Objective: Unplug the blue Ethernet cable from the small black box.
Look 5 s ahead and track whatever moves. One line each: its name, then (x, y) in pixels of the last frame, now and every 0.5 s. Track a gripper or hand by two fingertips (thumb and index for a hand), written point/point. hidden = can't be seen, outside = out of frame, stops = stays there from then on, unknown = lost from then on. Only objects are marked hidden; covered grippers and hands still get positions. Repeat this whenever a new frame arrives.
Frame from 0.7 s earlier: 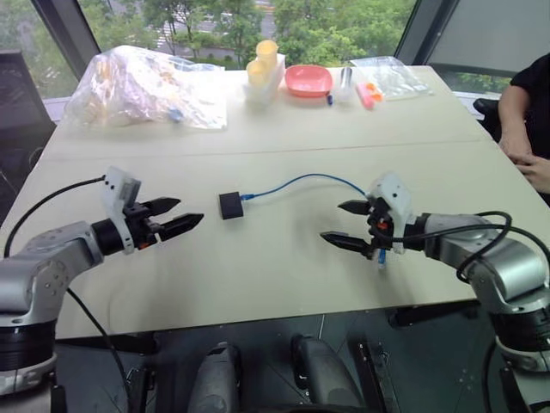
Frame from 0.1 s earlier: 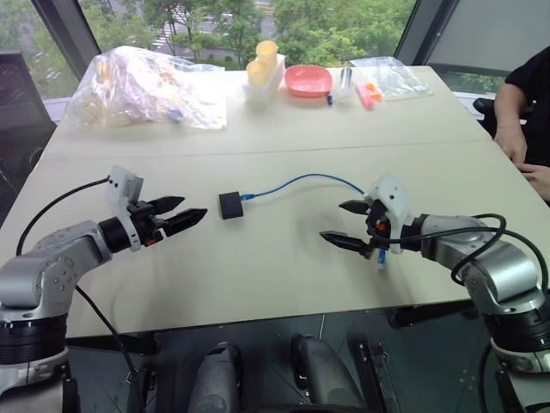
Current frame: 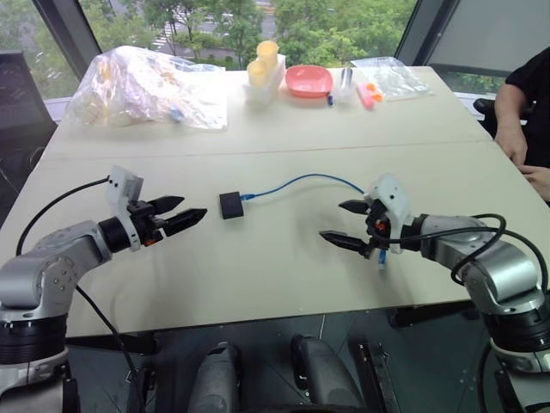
small black box: (230, 206) (227, 206) (224, 206) (218, 206) (225, 182) (243, 152) (247, 138) (243, 132) stops
blue Ethernet cable: (329, 196) (325, 196) (321, 196) (317, 199) (324, 187) (334, 167) (336, 157) stops
left gripper: (185, 198)/(208, 210) (178, 209)/(201, 226) (171, 221)/(194, 241) (156, 232)/(183, 253) (160, 179)/(183, 195) (203, 134)/(215, 144) (230, 129)/(236, 136) (236, 126)/(240, 131) (237, 123)/(240, 128) (236, 120)/(238, 125) (238, 118)/(240, 124)
right gripper: (338, 205)/(318, 232) (306, 198)/(291, 224) (273, 191)/(265, 215) (255, 198)/(251, 210) (262, 170)/(261, 174) (277, 129)/(277, 132) (283, 111)/(283, 115) (283, 107)/(282, 111) (293, 109)/(283, 127) (293, 124)/(277, 148) (270, 136)/(264, 135)
hand on the left: (526, 152)/(520, 168) (520, 150)/(514, 166) (513, 148)/(508, 163) (505, 145)/(501, 161) (511, 146)/(506, 162) (516, 147)/(512, 163) (517, 148)/(513, 164) (520, 150)/(515, 165) stops
hand on the right: (519, 167)/(523, 176) (514, 165)/(518, 173) (508, 163)/(513, 171) (501, 162)/(506, 169) (506, 163)/(511, 170) (511, 164)/(516, 172) (512, 165)/(517, 172) (515, 166)/(520, 173) (519, 168)/(523, 175) stops

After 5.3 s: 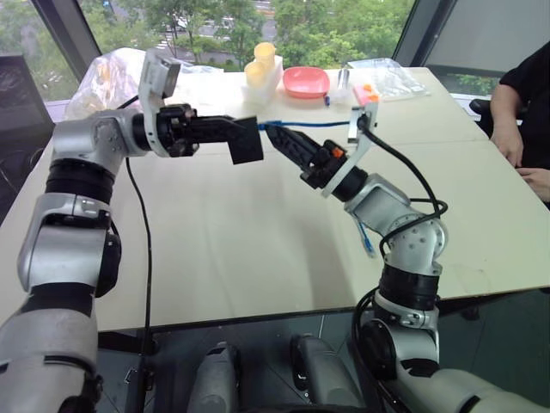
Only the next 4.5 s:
small black box: (244, 140) (246, 142) (248, 143) (248, 143) (248, 143) (247, 141) (248, 143) (223, 128) (254, 152) (271, 169)
blue Ethernet cable: (333, 162) (334, 163) (335, 163) (335, 164) (335, 164) (335, 161) (335, 160) (371, 166) (347, 187) (341, 192)
left gripper: (242, 125)/(243, 130) (243, 127)/(245, 132) (246, 128)/(247, 132) (246, 128)/(248, 132) (247, 128)/(248, 132) (245, 127)/(247, 131) (247, 128)/(248, 132) (219, 114)/(222, 119) (253, 139)/(255, 147) (268, 158)/(273, 169)
right gripper: (268, 126)/(264, 126) (261, 131)/(255, 133) (264, 127)/(260, 127) (261, 127)/(257, 127) (259, 127)/(255, 127) (265, 122)/(262, 122) (266, 123)/(262, 123) (325, 127)/(321, 127) (335, 172)/(326, 173) (370, 191)/(357, 204)

